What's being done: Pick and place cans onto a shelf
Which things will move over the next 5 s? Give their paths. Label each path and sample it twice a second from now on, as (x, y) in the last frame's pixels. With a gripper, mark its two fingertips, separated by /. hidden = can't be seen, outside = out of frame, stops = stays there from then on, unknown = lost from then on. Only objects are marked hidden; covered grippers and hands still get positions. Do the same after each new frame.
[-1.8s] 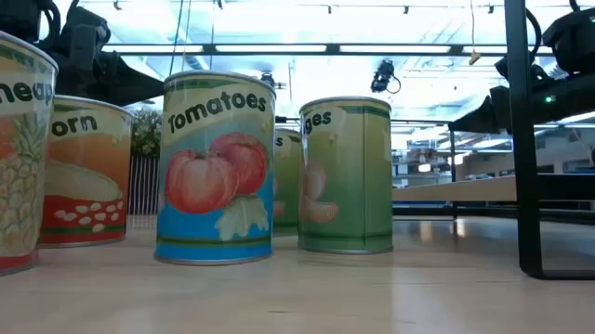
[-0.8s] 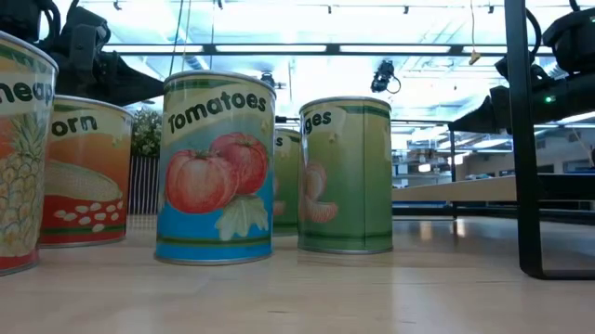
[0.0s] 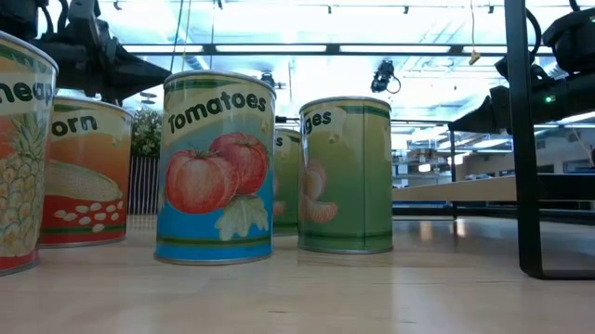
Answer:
green oranges can: (269, 182) (269, 182) (269, 182) (269, 182) (269, 182) (269, 182) (273, 182) (277, 182) (282, 181) (293, 181) (296, 181)
robot's left gripper: (173, 76)/(173, 75) (181, 42)/(181, 40) (216, 80)/(220, 70) (237, 99)/(242, 85) (202, 120)/(206, 105) (206, 165)/(202, 159) (233, 164)/(229, 160) (241, 160)/(239, 157) (247, 157)/(249, 152) (269, 156)/(273, 157) (271, 154)/(282, 156)
robot's right gripper: (449, 128)/(449, 128) (445, 90)/(445, 90) (446, 67)/(446, 67) (440, 61)/(441, 62) (432, 66)/(434, 68) (432, 64)/(434, 67) (431, 67)/(432, 71) (430, 70)/(432, 74) (431, 69)/(432, 73) (431, 63)/(431, 68) (432, 60)/(432, 66)

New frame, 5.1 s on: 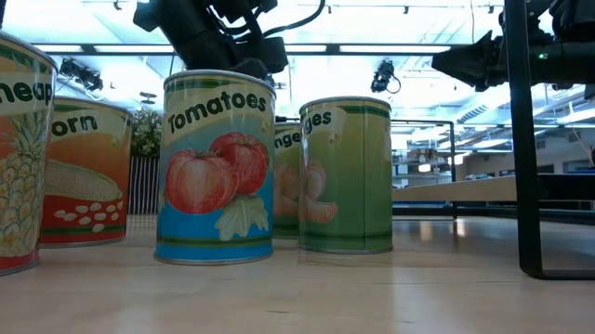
green can: hidden hidden (263, 135) (318, 113) (377, 115) (389, 148) (391, 155) (384, 158) stops
robot's left gripper: (272, 154)/(283, 155) (272, 153)/(282, 150) (262, 112)/(271, 99) (314, 64)/(327, 47) (373, 98)/(381, 87) (389, 125)/(391, 122) (395, 128)/(401, 131) (382, 117)/(385, 139) (335, 111)/(341, 115) (266, 130)/(270, 129) (249, 172)/(253, 173)
robot's right gripper: (432, 59)/(432, 65) (432, 63)/(431, 69) (429, 67)/(429, 73) (424, 78)/(423, 83) (423, 82)/(423, 87) stops

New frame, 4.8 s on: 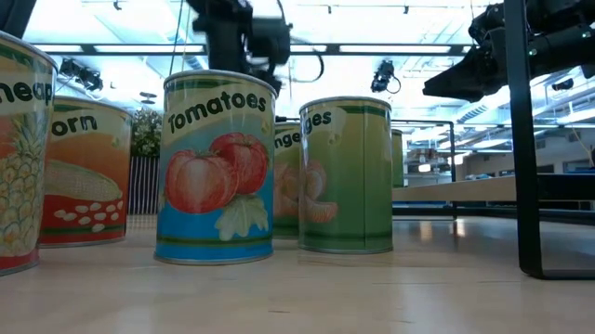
blue peaches can: hidden hidden hidden hidden (316, 118) (361, 101) (401, 131) (406, 145) (402, 149) stops
robot's left gripper: (239, 159)/(243, 158) (266, 175)/(270, 176) (268, 175)/(271, 176) (273, 151)/(277, 151) (309, 107)/(313, 103) (363, 93)/(367, 81) (395, 123)/(395, 118) (401, 126)/(401, 130) (374, 113)/(373, 137) (342, 110)/(348, 118) (294, 130)/(297, 130)

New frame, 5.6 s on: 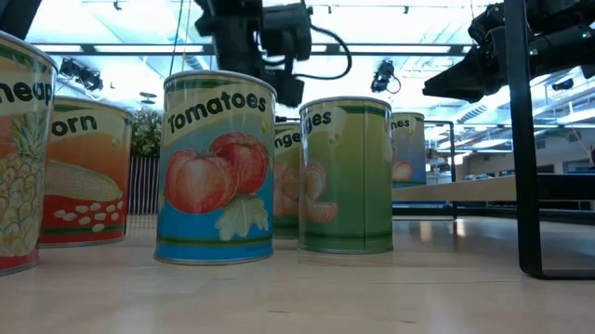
red-orange can: hidden hidden hidden (329, 75) (335, 71) (344, 63) (344, 64) (346, 69) (395, 71) (431, 102) (437, 129)
robot's left gripper: (259, 173)/(265, 174) (293, 179)/(304, 179) (302, 171)/(309, 170) (317, 89)/(334, 80) (330, 64)/(353, 50) (336, 58)/(360, 43) (336, 58)/(360, 43) (338, 56)/(362, 42) (329, 46)/(348, 31) (330, 105)/(348, 98) (318, 149)/(335, 148)
robot's right gripper: (424, 85)/(423, 91) (424, 85)/(422, 91) (424, 85)/(423, 90) (427, 76)/(425, 80) (403, 58)/(398, 67) (355, 58)/(357, 65) (337, 64)/(340, 69) (341, 71)/(343, 75) (393, 73)/(390, 78) (427, 106)/(423, 111) (431, 133)/(431, 137)

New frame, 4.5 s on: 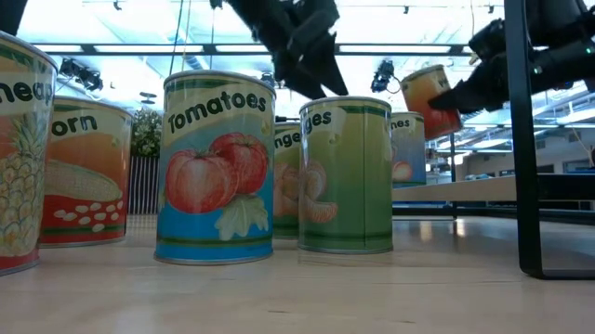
red-orange can: (431, 102) (437, 129) (443, 146) (444, 153) stops
robot's left gripper: (330, 105)/(348, 98) (318, 149)/(335, 148) (321, 149)/(338, 148) (323, 147)/(339, 146) (323, 147)/(338, 147) (323, 145)/(339, 144) (333, 143)/(344, 138) (334, 144)/(344, 137) (334, 142)/(343, 136) (317, 108)/(304, 85) (266, 123)/(242, 101)
robot's right gripper: (427, 106)/(423, 111) (431, 133)/(431, 137) (432, 148)/(432, 153) (434, 159)/(435, 162) (435, 163)/(439, 165) (429, 149)/(430, 154) (420, 146)/(419, 150) (414, 134)/(414, 135) (407, 109)/(407, 112) (400, 59)/(395, 68) (399, 48)/(394, 59)

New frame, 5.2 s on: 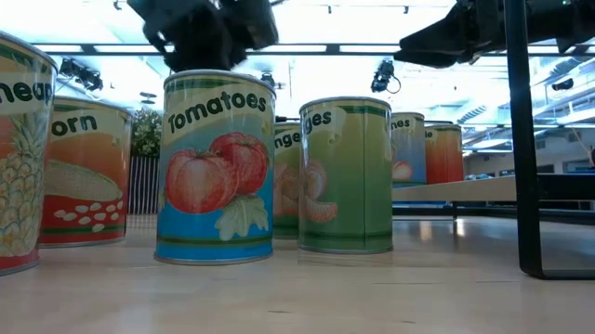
green oranges can: (296, 181) (324, 181) (329, 181) hidden hidden hidden hidden hidden hidden hidden hidden
robot's left gripper: (268, 143)/(247, 125) (296, 161)/(280, 149) (311, 148)/(300, 139) (327, 153)/(329, 159) (331, 141)/(339, 140) (333, 126)/(336, 115) (323, 135)/(324, 133) (320, 138)/(322, 134) (319, 138)/(320, 136) (289, 139)/(283, 135) (267, 141)/(261, 137)
robot's right gripper: (398, 45)/(394, 55) (394, 53)/(390, 63) (393, 61)/(387, 70) (375, 77)/(367, 85) (371, 93)/(359, 102) (372, 96)/(357, 105) (392, 118)/(359, 117) (388, 141)/(354, 125) (366, 148)/(344, 125) (356, 121)/(339, 116) (319, 128)/(310, 130)

